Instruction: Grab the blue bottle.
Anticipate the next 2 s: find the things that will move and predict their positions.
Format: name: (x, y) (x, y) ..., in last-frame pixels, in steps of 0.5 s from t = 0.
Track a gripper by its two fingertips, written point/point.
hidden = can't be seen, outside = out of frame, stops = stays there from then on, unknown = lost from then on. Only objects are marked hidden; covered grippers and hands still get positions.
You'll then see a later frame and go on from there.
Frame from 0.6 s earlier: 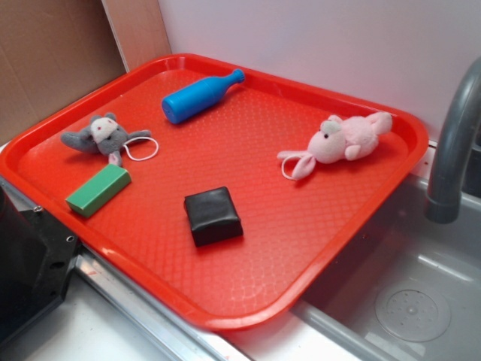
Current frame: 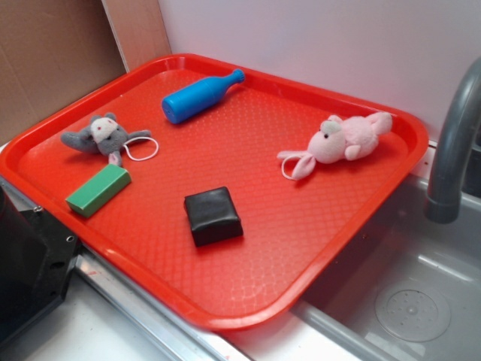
blue bottle: (199, 97) (199, 97) (199, 97) (195, 93) (190, 89)
robot's right gripper: outside outside outside/(163, 10) (155, 45)/(185, 64) (173, 78)/(203, 94)

